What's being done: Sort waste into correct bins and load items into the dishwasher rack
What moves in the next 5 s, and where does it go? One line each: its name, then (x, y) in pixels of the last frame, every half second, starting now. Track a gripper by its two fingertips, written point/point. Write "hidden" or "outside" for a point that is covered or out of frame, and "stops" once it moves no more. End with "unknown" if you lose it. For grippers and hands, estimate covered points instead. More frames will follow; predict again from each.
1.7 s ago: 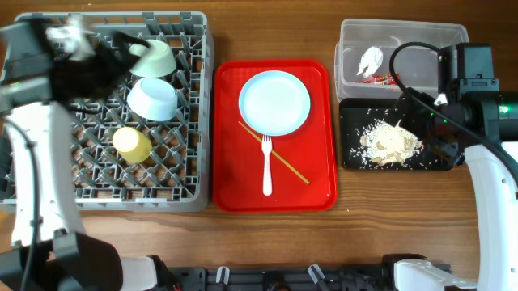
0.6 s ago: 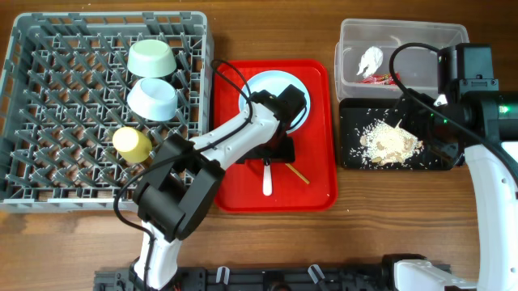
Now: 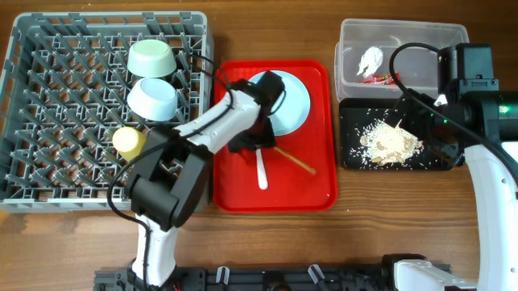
white plastic fork: (259, 159) (257, 159) (258, 156) (259, 154) (258, 152) (247, 147) (224, 137) (201, 128) (196, 126) stops
robot's left gripper: (239, 151)/(264, 149) (249, 145)/(257, 144) (254, 145)/(257, 145) (243, 143)/(267, 140) (247, 138)/(265, 136) (254, 138)/(255, 138) (214, 104)/(214, 104) (181, 97)/(190, 99) (203, 101)/(226, 104) (269, 147)/(295, 145) (266, 157)/(292, 155)

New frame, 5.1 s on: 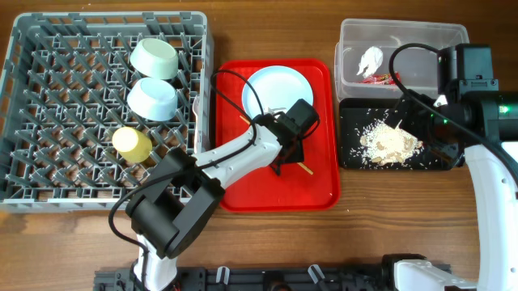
wooden chopstick: (276, 145) (267, 151) (251, 139) (219, 111) (189, 88) stops
light blue plate: (278, 98) (278, 98) (281, 97) (284, 95) (284, 95) (283, 95) (280, 95) (276, 95) (268, 95) (241, 91) (213, 87)
robot's left gripper: (267, 155)/(293, 153) (264, 159)/(280, 157) (252, 157)/(253, 157) (206, 98)/(206, 98) (184, 94)/(191, 94) (272, 90)/(292, 101) (284, 119)/(302, 134) (289, 131)/(289, 131) (284, 88)/(284, 88) (202, 48)/(202, 48) (185, 59)/(205, 52)

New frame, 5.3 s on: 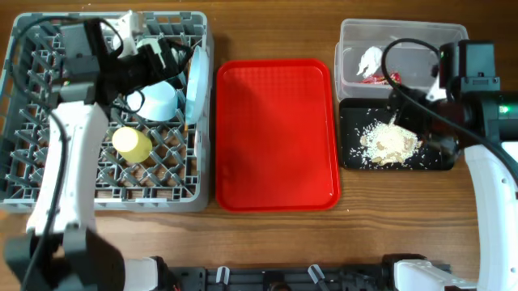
robot's left gripper: (162, 66)/(191, 54) (128, 145)/(169, 129) (123, 160)/(167, 149) (113, 173)/(161, 166) (113, 173)/(161, 166) (114, 174)/(161, 166) (114, 174)/(161, 166) (114, 174)/(161, 166) (116, 177)/(164, 171) (128, 149)/(171, 149) (137, 154)/(178, 154)
robot's right gripper: (383, 109)/(427, 129) (332, 97)/(373, 103) (355, 125)/(399, 132) (371, 135)/(417, 142) (374, 119)/(423, 119) (382, 141)/(430, 136) (358, 152)/(401, 145) stops

